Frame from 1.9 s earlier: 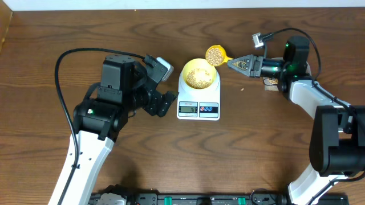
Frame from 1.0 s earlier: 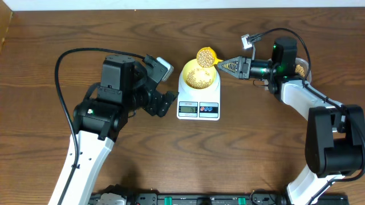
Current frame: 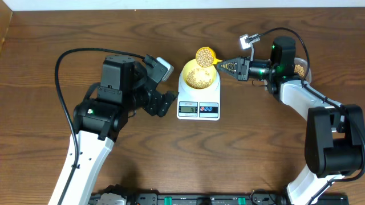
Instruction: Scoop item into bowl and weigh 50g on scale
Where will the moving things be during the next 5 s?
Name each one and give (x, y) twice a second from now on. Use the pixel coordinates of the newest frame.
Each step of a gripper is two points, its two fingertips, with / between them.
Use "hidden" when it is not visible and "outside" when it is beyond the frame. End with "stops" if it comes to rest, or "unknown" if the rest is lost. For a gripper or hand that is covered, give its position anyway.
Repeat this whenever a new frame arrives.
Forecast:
yellow measuring scoop: (208, 58) (208, 59) (207, 60) (207, 62) (207, 62) (208, 65) stops

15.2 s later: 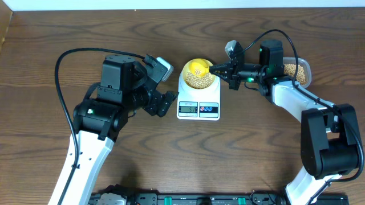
yellow measuring scoop: (201, 68) (203, 67) (204, 67) (201, 70) (200, 73) (199, 74) (198, 76) (204, 71) (206, 67) (206, 65) (211, 59)
robot's right gripper: (210, 69)/(210, 69) (212, 69)/(212, 69) (211, 69)/(211, 69) (208, 73)/(208, 73) (208, 77)/(208, 77) (207, 78)/(207, 78) (208, 78)/(208, 78) (217, 69)/(217, 69) (217, 70)/(217, 70) (217, 66)/(217, 66) (219, 63)/(219, 63)

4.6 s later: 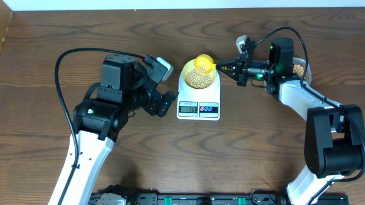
yellow measuring scoop: (206, 64) (213, 57) (220, 54) (227, 56) (236, 51) (252, 47) (267, 47) (284, 53) (300, 59) (314, 65) (314, 66)
robot's right gripper: (217, 66)/(217, 66) (222, 62)/(222, 62) (231, 55)/(231, 55) (237, 58)/(237, 58) (245, 54)/(245, 54) (262, 50)/(262, 50) (277, 51)/(277, 51) (295, 59)/(295, 59) (311, 66)/(311, 66) (316, 67)/(316, 67) (317, 68)/(317, 68)

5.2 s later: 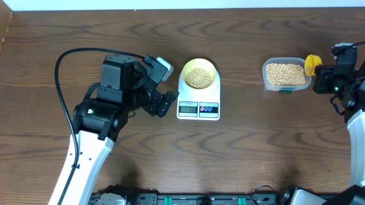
yellow measuring scoop: (314, 66) (310, 66) (300, 65) (298, 66) (298, 66) (298, 67) (296, 71) (291, 77) (292, 77) (290, 80) (289, 79)
robot's right gripper: (317, 68)/(317, 68) (312, 68)/(312, 68) (301, 67)/(301, 67) (299, 69)/(299, 69) (299, 70)/(299, 70) (299, 69)/(299, 69) (300, 71)/(300, 71) (296, 75)/(296, 75) (297, 76)/(297, 76) (295, 75)/(299, 78) (288, 72)/(307, 81)

